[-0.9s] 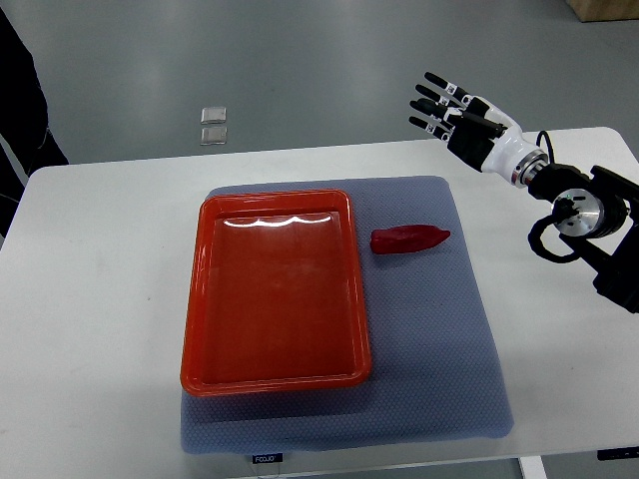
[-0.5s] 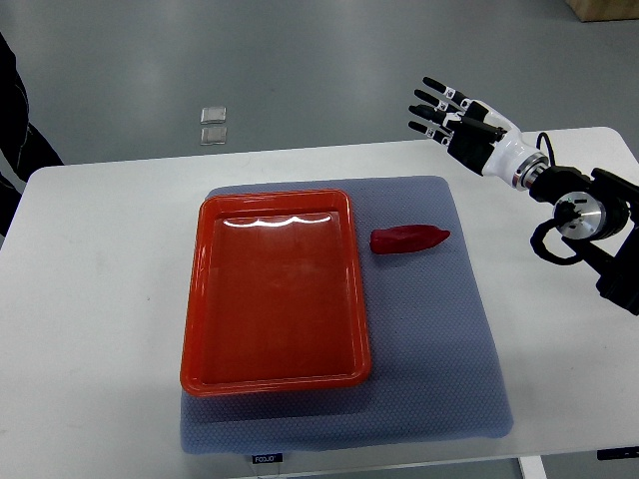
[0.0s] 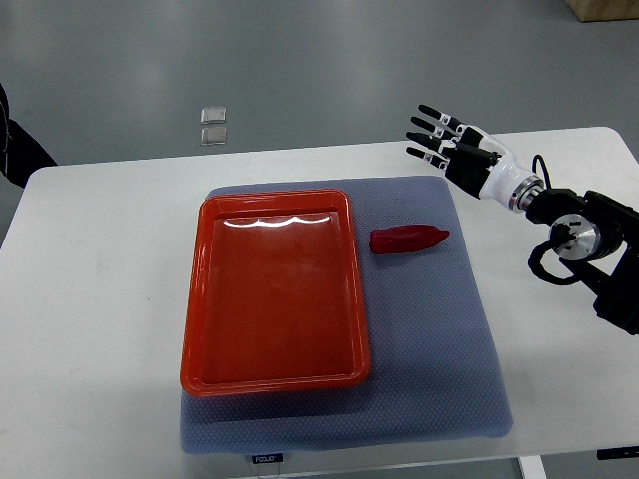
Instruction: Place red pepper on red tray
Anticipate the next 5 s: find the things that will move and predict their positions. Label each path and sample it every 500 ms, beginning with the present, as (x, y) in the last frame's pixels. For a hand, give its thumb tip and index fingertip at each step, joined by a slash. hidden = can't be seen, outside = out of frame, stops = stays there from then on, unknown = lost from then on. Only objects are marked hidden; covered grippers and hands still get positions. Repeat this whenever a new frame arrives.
red pepper: (407, 238) (407, 238) (407, 238) (407, 238) (407, 237) (388, 240) (344, 250) (299, 260) (278, 264) stops
right robot hand: (419, 139)/(406, 151) (421, 172)/(401, 164) (422, 205)/(396, 177) (423, 237)/(391, 190) (420, 243)/(392, 211) (402, 249)/(375, 227) (359, 256)/(332, 236) (317, 263)/(290, 245) (301, 268)/(261, 225) (358, 184)/(325, 172) (402, 163)/(374, 165)

